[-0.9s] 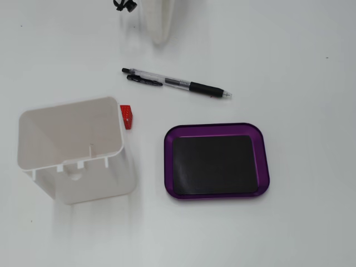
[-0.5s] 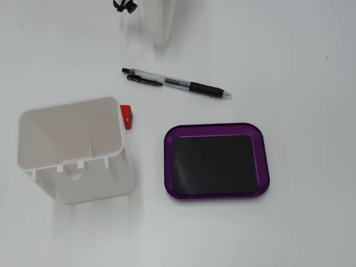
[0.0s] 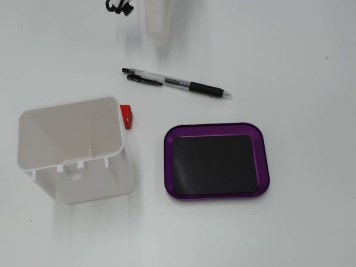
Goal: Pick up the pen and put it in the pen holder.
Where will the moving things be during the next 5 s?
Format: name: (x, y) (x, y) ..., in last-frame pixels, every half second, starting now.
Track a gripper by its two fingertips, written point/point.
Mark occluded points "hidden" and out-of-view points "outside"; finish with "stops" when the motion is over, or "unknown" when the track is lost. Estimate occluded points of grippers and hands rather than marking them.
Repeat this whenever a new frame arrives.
black and clear pen: (177, 83) (177, 83) (177, 83) (177, 83) (177, 83) (179, 80) (179, 66) (141, 66) (103, 66) (66, 66) (59, 83)
white robot gripper: (164, 45)/(159, 46) (146, 23)/(137, 33) (160, 43)/(149, 62) (172, 61)/(159, 88) (174, 72)/(160, 94) (174, 75)/(169, 86) (174, 60)/(170, 70) (134, 65)/(139, 70) (95, 69)/(108, 71) (56, 73)/(76, 71) (43, 63)/(67, 63)

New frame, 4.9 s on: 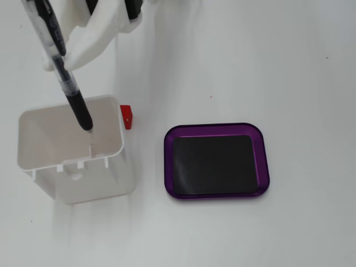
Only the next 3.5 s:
black and clear pen: (60, 63) (57, 160) (62, 147) (64, 141) stops
white robot gripper: (48, 68)/(68, 67) (23, 43)/(61, 45) outside outside (170, 27)/(155, 30) (171, 36)/(160, 43) (170, 42)/(163, 48) (165, 43)/(160, 45)

